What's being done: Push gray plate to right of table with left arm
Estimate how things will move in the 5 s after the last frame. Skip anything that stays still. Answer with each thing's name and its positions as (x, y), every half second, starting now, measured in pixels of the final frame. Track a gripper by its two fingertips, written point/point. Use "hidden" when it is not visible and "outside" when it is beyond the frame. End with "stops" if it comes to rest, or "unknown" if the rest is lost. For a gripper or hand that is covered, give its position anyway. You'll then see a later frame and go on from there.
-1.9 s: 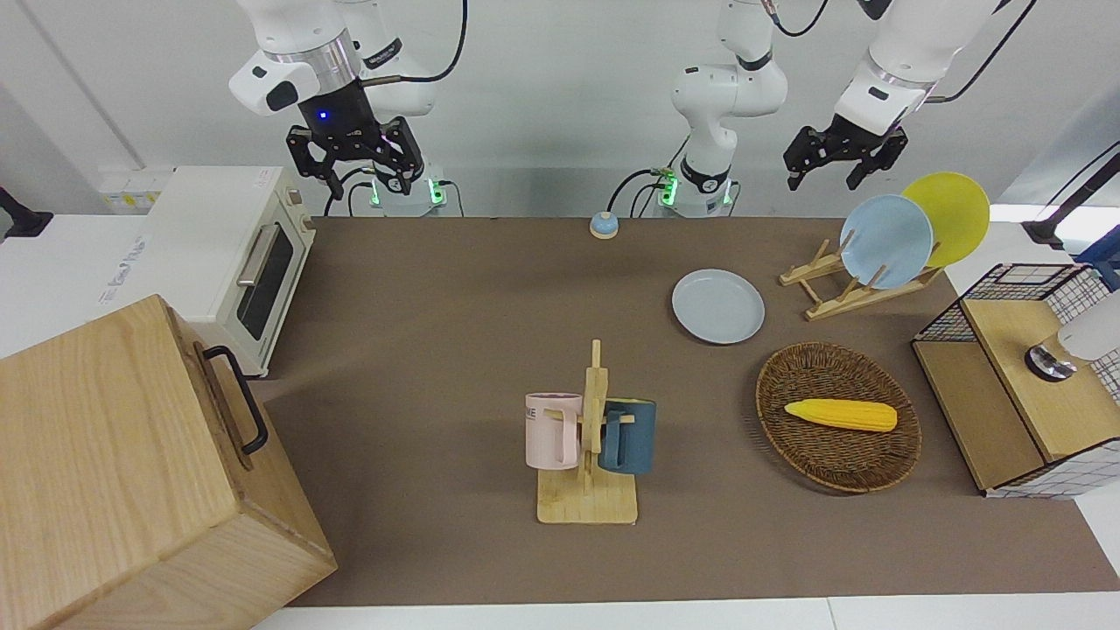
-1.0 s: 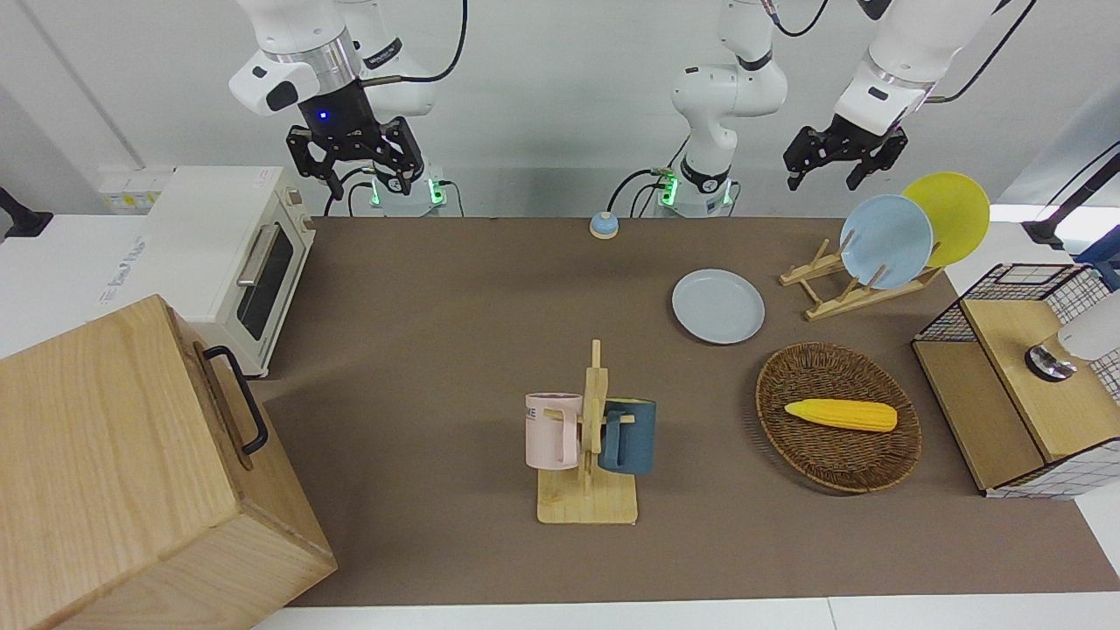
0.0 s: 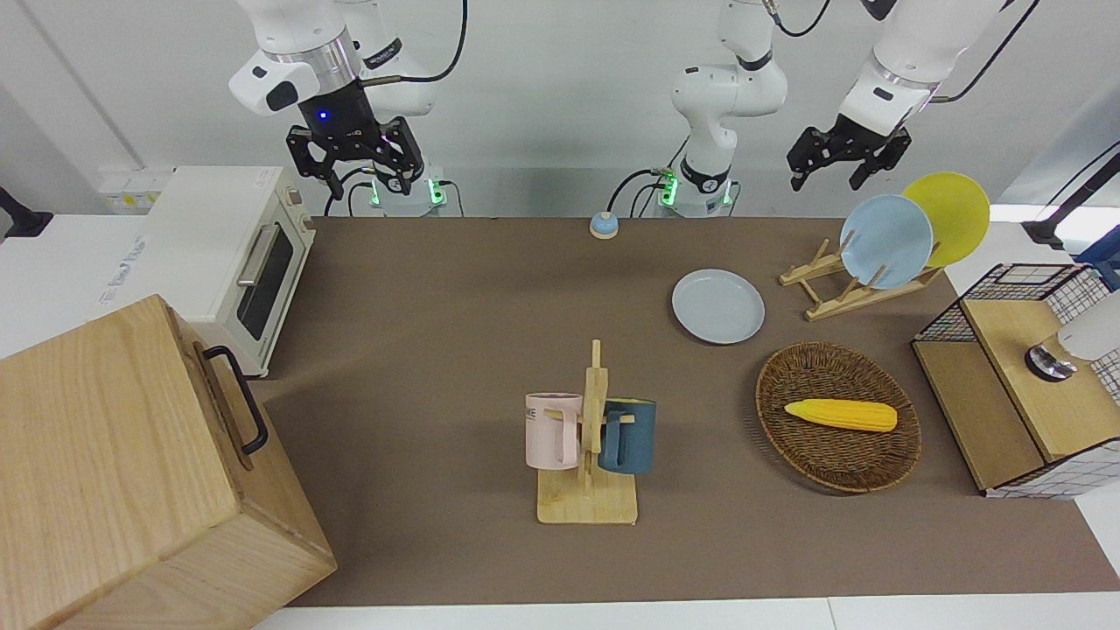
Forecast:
right gripper: (795, 189)/(854, 189) (796, 191)/(856, 191) (800, 193)/(859, 192) (802, 196)/(860, 194) (801, 198)/(858, 196) (788, 219)/(841, 218) (780, 236)/(830, 234) (768, 259)/(815, 257) (759, 274)/(804, 273) (757, 285)/(798, 283) (752, 298)/(791, 294)

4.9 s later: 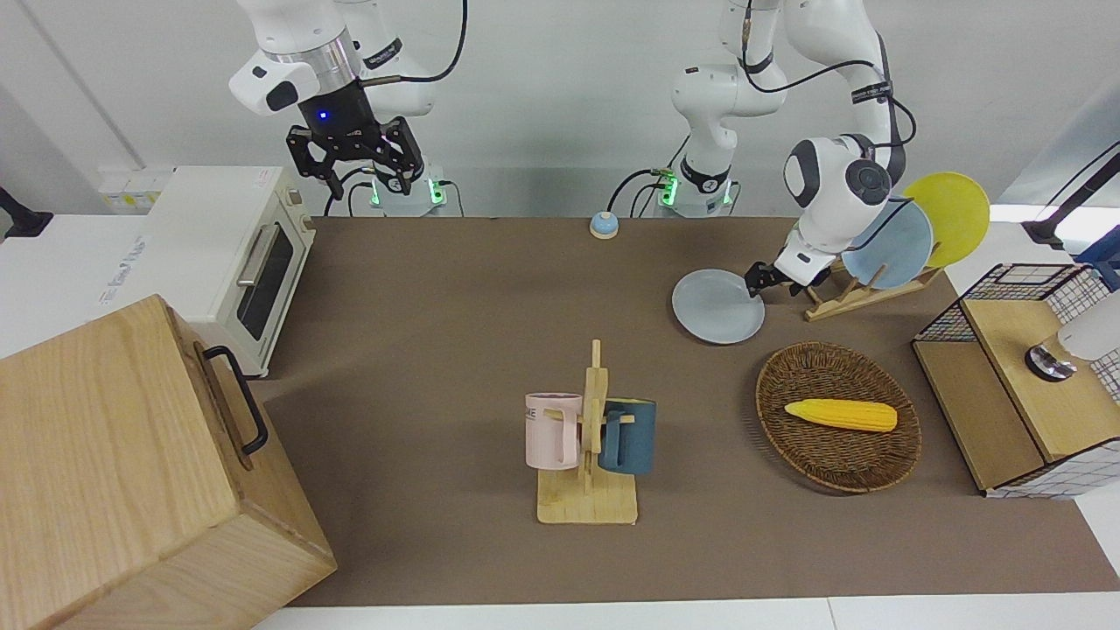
gray plate: (717, 306) (717, 306) (717, 306) (718, 306) (718, 306) (699, 308) (664, 310) (631, 310) (602, 307) (573, 305) (541, 304)
right gripper: (753, 297)/(791, 294) (751, 298)/(788, 296) (749, 300)/(785, 298) (754, 302)/(773, 301) (756, 303)/(762, 303) (737, 303)/(742, 303) (699, 304)/(704, 304) (666, 302)/(672, 302) (637, 297)/(642, 299) (609, 293)/(614, 295) (577, 291)/(583, 293)

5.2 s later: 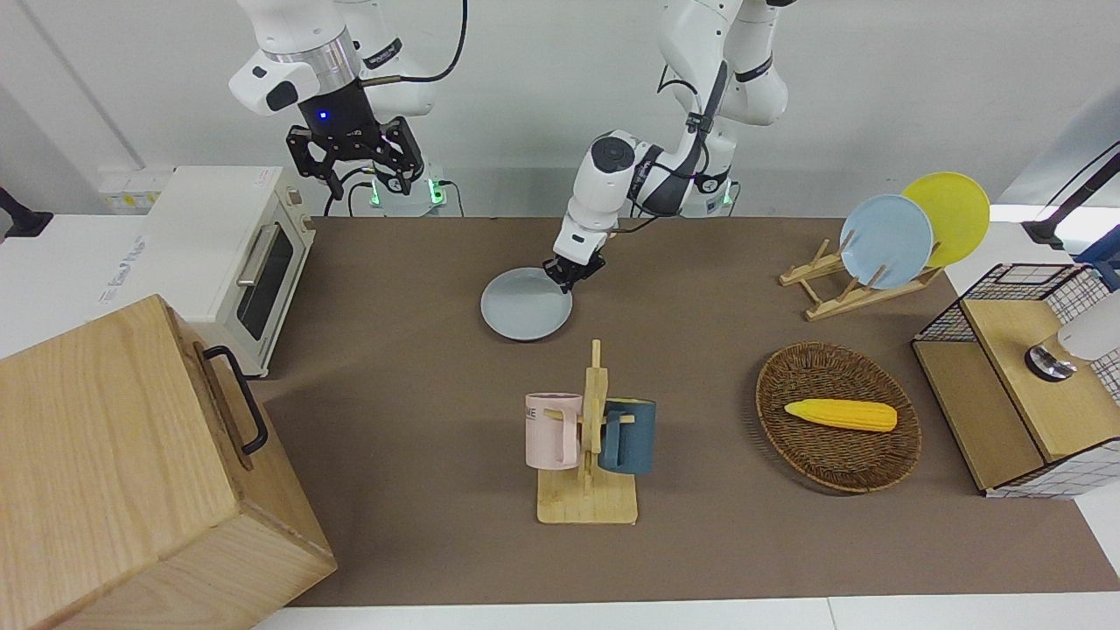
gray plate: (527, 304) (508, 302) (495, 302) stops
right gripper: (563, 290)/(569, 292) (545, 288)/(550, 289) (529, 290)/(540, 290) (517, 293)/(542, 290) (516, 293)/(555, 289) (546, 290)/(592, 286) (611, 280)/(660, 278) (703, 264)/(753, 263) (765, 244)/(817, 244) (775, 224)/(831, 224) (785, 226)/(841, 227)

